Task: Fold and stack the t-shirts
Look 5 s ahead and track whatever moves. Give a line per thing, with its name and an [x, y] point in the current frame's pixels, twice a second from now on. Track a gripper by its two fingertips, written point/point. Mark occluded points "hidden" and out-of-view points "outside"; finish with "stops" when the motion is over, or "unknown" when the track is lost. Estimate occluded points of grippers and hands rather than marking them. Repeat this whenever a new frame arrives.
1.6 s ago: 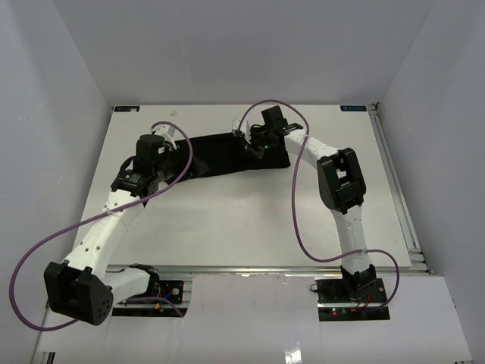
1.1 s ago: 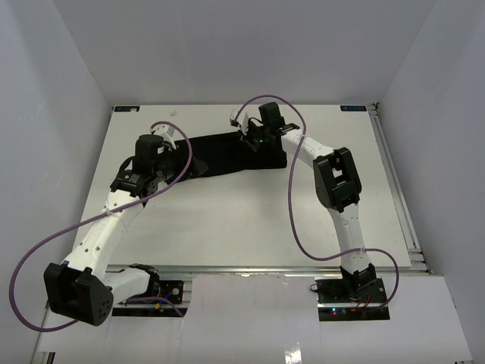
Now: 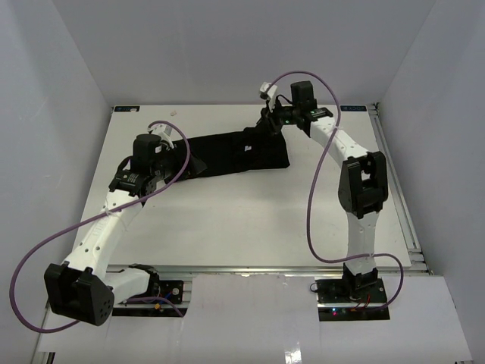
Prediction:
robot's left gripper: [186, 173]/[206, 166] [187, 171]/[206, 165] [188, 172]/[207, 166] [179, 172]/[200, 163] [167, 182]/[187, 172] [159, 172]/[180, 163] [165, 166]/[183, 158] [181, 166]/[183, 165] [176, 173]/[177, 172] [172, 160]/[174, 159] [207, 143]/[208, 142]
robot's right gripper: [254, 129]/[257, 124] [255, 159]/[255, 159] [255, 160]/[255, 159] [255, 150]/[257, 147] [275, 130]/[282, 117] [291, 143]/[301, 129] [295, 145]/[305, 132] [300, 147]/[311, 135] [303, 149]/[314, 136] [303, 153]/[314, 140] [305, 156]/[316, 144]

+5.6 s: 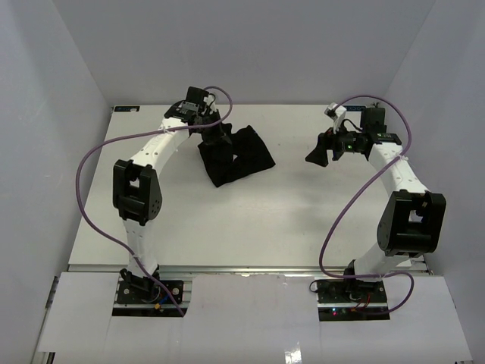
robot's left gripper: [229, 144]/[230, 143] [237, 144]/[239, 143] [243, 142]/[244, 141] [248, 150]/[249, 150] [248, 146]/[250, 145] [242, 143]/[260, 132] [221, 109]/[241, 100] [193, 149]/[214, 139] [191, 160]/[211, 150] [189, 159]/[209, 149] [183, 156]/[203, 145]
robot's right gripper: [306, 158]/[318, 146] [306, 161]/[318, 150] [306, 165]/[318, 154] [306, 170]/[317, 159] [305, 171]/[317, 160] [306, 171]/[317, 159] [276, 175]/[278, 155] [242, 168]/[242, 166] [253, 158]/[253, 157] [266, 149]/[266, 148] [236, 146]/[237, 143]

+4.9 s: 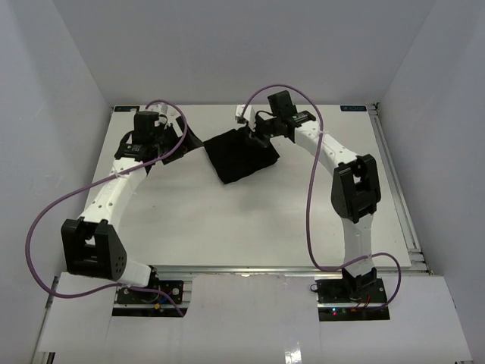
robot's left gripper: [183, 155]/[203, 144] [182, 161]/[202, 150] [183, 161]/[203, 150] [197, 155]/[213, 144] [236, 153]/[246, 146] [245, 161]/[253, 155] [245, 175]/[253, 168] [244, 175]/[252, 168] [246, 145]/[254, 138] [227, 143]/[235, 135] [224, 144]/[231, 135]
robot's right gripper: [245, 144]/[246, 141] [234, 163]/[234, 161] [242, 144]/[242, 142] [257, 130]/[259, 127] [253, 135]/[254, 133] [246, 141]/[247, 141] [246, 141]/[247, 142] [253, 134]/[255, 135] [259, 125]/[260, 126] [253, 147]/[255, 148] [257, 158]/[259, 159]

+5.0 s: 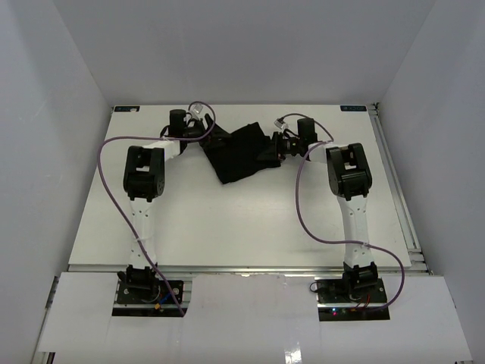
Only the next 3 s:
robot's left gripper: [224, 144]/[230, 135] [220, 127]/[226, 119] [216, 136]/[222, 128] [214, 142]/[221, 133] [189, 122]/[206, 120] [183, 135]/[199, 135] [180, 146]/[195, 149]
robot's right gripper: [258, 159]/[259, 160] [263, 133]/[263, 133] [248, 130]/[250, 131] [251, 126]/[254, 128] [271, 106]/[287, 94] [317, 134]/[345, 121] [331, 153]/[361, 146]

